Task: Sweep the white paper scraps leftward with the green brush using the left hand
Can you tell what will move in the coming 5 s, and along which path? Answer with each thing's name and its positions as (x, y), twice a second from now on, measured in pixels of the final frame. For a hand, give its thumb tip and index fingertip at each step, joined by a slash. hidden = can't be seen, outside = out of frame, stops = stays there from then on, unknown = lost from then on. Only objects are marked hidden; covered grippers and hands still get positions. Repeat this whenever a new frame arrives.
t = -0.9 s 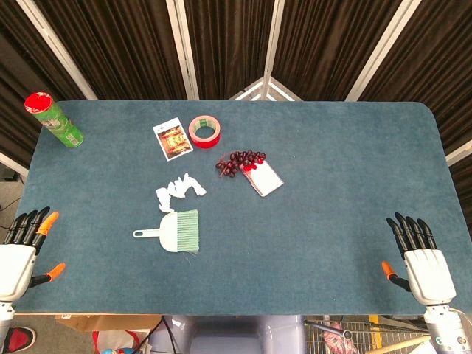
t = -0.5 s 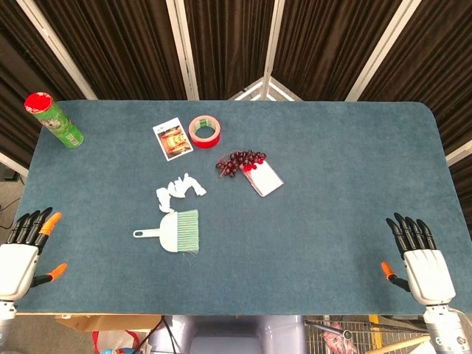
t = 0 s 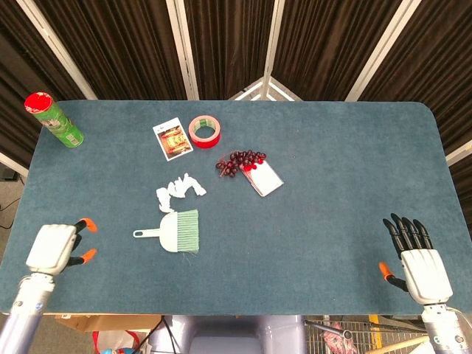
green hand brush: (173, 232) (173, 232) (173, 232) (173, 232) (178, 229) (198, 211) (196, 192) (138, 181) (122, 170) (173, 184) (158, 189)
long curved white paper scrap: (194, 184) (194, 184) (194, 184) (194, 184) (194, 184) (194, 184) (190, 182) (168, 171) (155, 157) (154, 149) (153, 150)
jagged white paper scrap: (177, 188) (177, 188) (177, 188) (177, 188) (177, 188) (177, 188) hidden hidden (172, 189) (173, 190) (165, 185)
small crumpled white paper scrap: (166, 206) (166, 206) (166, 206) (166, 206) (166, 206) hidden hidden hidden (153, 218) hidden (150, 216)
left robot hand: (95, 251)/(95, 229) (136, 242)/(137, 226) (142, 241)/(144, 226) (148, 240)/(150, 227) (153, 231)/(155, 222) (171, 208)/(175, 198) (173, 190)/(175, 181) (115, 182)/(115, 172) (97, 173)/(97, 163) (148, 183)/(150, 173) (133, 190)/(135, 180)

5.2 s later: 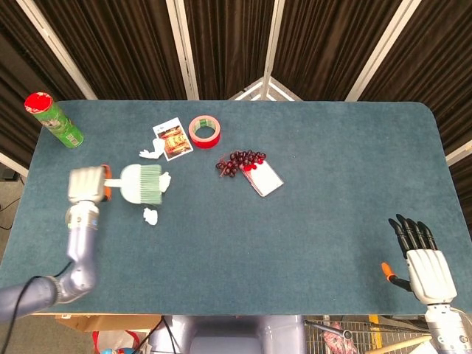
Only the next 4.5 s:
green hand brush: (133, 184) (111, 173) (155, 199) (137, 200) (111, 179) (120, 167) (129, 177) (110, 185) (108, 195) (155, 224)
jagged white paper scrap: (160, 182) hidden (128, 178) (128, 178) hidden hidden (125, 176) hidden hidden (102, 182)
small round white paper scrap: hidden (152, 192) hidden (147, 188) (141, 179) (144, 172) hidden (136, 171) (124, 172) (124, 172)
small crumpled white paper scrap: (150, 216) (150, 216) (150, 216) hidden (129, 204) (125, 203) (125, 203) (120, 203) (110, 201) (101, 199)
left robot hand: (108, 187)/(109, 178) (83, 178)/(83, 168) (127, 197)/(130, 187) (110, 198)/(113, 188) (84, 181)/(85, 171) (92, 171)/(93, 161) (103, 179)/(105, 170) (84, 188)/(84, 179) (81, 200)/(81, 190) (127, 228)/(129, 217)

